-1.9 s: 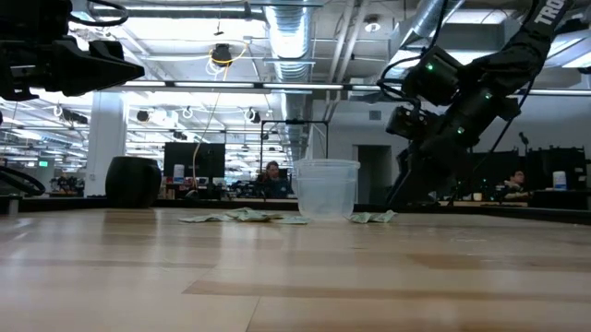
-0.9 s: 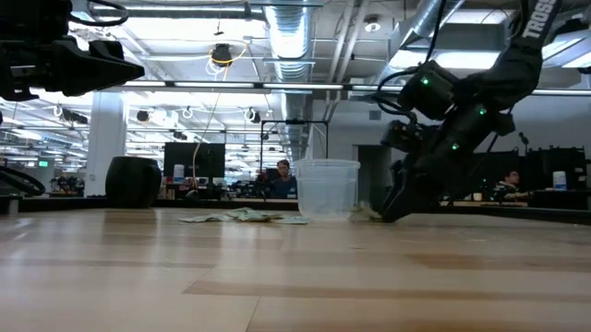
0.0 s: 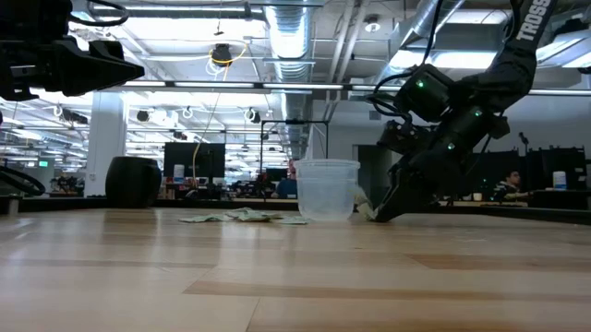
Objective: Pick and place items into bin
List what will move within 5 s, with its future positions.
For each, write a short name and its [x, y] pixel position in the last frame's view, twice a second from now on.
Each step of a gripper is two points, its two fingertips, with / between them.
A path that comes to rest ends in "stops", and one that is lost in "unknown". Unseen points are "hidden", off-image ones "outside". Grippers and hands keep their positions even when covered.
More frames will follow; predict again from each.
crumpled dollar bill: [369, 213] [380, 213] [390, 212] [367, 107] [336, 120] [318, 149] [321, 193] [325, 212] stops
robot's right gripper: [389, 228]/[387, 227] [392, 229]/[391, 229] [408, 224]/[408, 224] [369, 117]/[369, 117] [327, 110]/[327, 110] [317, 143]/[318, 144] [324, 133]/[326, 136] [361, 124]/[361, 129] [380, 158]/[380, 162] [384, 202]/[384, 205] [377, 218]/[380, 218]

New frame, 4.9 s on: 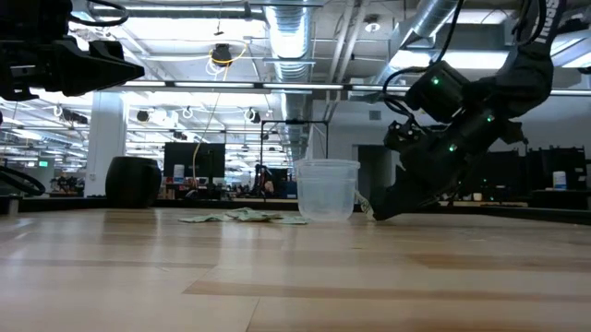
folded dollar bill: [365, 206] [365, 206] [363, 200] [366, 199] [367, 199] [364, 160] [360, 111] [352, 81] [334, 114] [327, 160] [329, 207]
robot's right gripper: [379, 218]/[381, 218] [374, 215]/[377, 215] [366, 208]/[370, 208] [373, 215]/[375, 214] [375, 216]/[376, 216] [381, 218]/[381, 218] [373, 150]/[373, 150] [351, 87]/[352, 88] [326, 131]/[326, 131] [326, 144]/[326, 144] [325, 144]/[329, 146]

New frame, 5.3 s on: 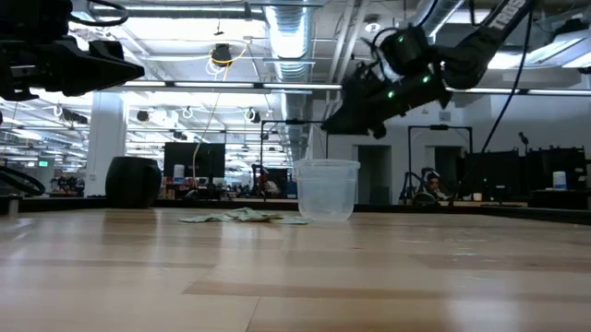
robot's left gripper: [141, 73]/[135, 74] [141, 73]/[135, 74] [141, 73]/[135, 74] [141, 73]/[135, 74] [141, 73]/[135, 74] [141, 73]/[135, 74] [141, 73]/[135, 74] [141, 68]/[136, 73] [77, 3]/[63, 1] outside outside
robot's right gripper: [323, 127]/[328, 131] [352, 90]/[353, 96] [403, 75]/[400, 85] [444, 64]/[437, 73] [461, 96]/[453, 102] [463, 109]/[454, 115] stops

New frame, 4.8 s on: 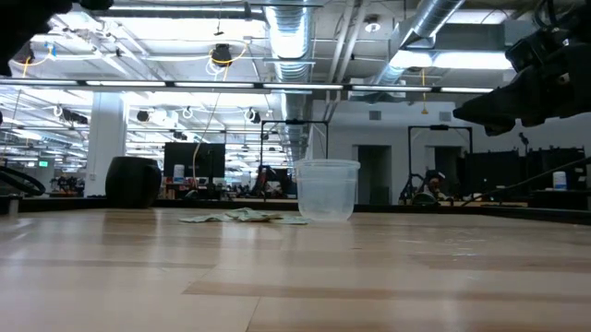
crumpled dollar bill: [205, 219] [205, 219] [205, 219] [205, 219] [205, 219] [207, 219] [207, 216] [267, 131] [301, 115] [321, 133] [320, 194]
robot's left gripper: outside [217, 35]/[216, 33] [224, 116]/[225, 114] [207, 164]/[210, 161] [211, 204]/[212, 201] [207, 224]/[208, 223] [206, 224]/[206, 224] [278, 123]/[278, 123] [306, 85]/[306, 85] [330, 120]/[330, 119] [325, 126]/[328, 126]

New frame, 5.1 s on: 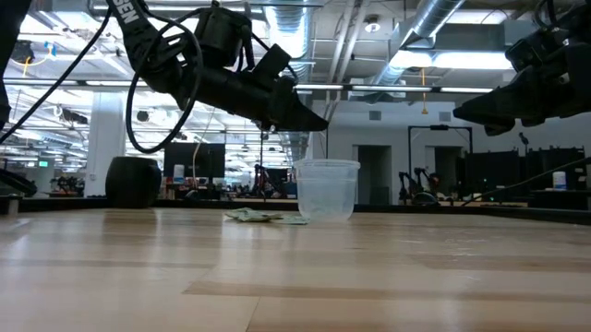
crumpled dollar bill: [260, 217] [260, 217] [260, 217] [260, 217] [260, 217] [260, 217] [260, 217] [269, 217] [272, 213] [296, 158] [314, 173]
robot's left gripper: [325, 127]/[328, 126] [313, 140]/[312, 140] [274, 188]/[271, 186] [256, 203]/[253, 203] [254, 205]/[251, 206] [254, 204]/[251, 206] [253, 205]/[250, 207] [264, 224]/[260, 226] [257, 228]/[256, 228] [287, 169]/[287, 169] [317, 129]/[317, 129]

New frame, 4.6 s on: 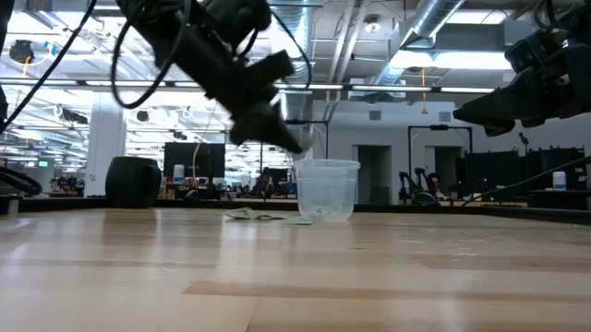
crumpled dollar bill: [302, 145] [318, 181] [327, 203] stops
robot's left gripper: [302, 149]/[302, 150] [317, 129]/[318, 129] [303, 149]/[304, 153] [299, 164]/[296, 165] [308, 196]/[305, 198] [296, 207]/[293, 208] [299, 221]/[296, 222] [293, 226]/[291, 226] [295, 224]/[293, 226] [295, 224]/[294, 225] [298, 222]/[298, 222]

